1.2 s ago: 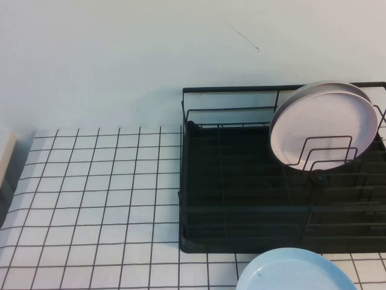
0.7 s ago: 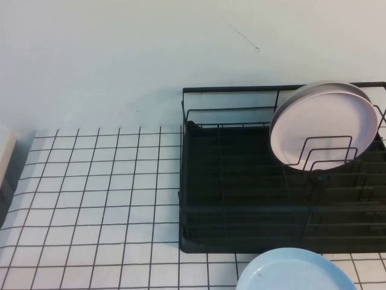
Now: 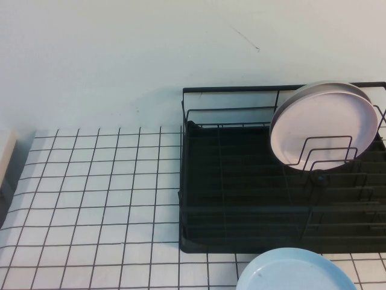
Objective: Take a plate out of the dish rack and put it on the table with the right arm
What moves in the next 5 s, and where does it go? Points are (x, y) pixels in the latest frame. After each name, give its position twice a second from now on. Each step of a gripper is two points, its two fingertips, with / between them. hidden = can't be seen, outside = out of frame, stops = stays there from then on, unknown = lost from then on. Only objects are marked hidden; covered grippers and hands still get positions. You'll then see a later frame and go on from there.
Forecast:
pink plate: (324, 131) (324, 131) (324, 131) (324, 131) (324, 131) (324, 131) (324, 131) (324, 131) (323, 132) (337, 94) (337, 169)
black robot gripper: outside outside outside outside outside outside (353, 120)/(365, 88) (347, 117)/(357, 96) (349, 111)/(354, 104) outside outside

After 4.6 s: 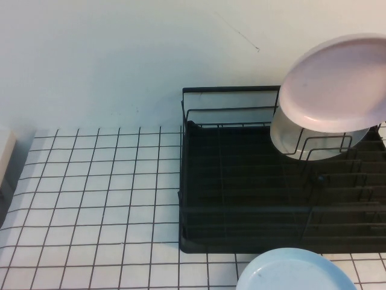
pink plate: (341, 84) (336, 190) (331, 257) (325, 270) (320, 283) (313, 288) (301, 289) stops
black robot gripper: outside outside outside outside (370, 284)/(372, 289) (356, 286)/(360, 289) (369, 273)/(373, 289) outside outside outside outside

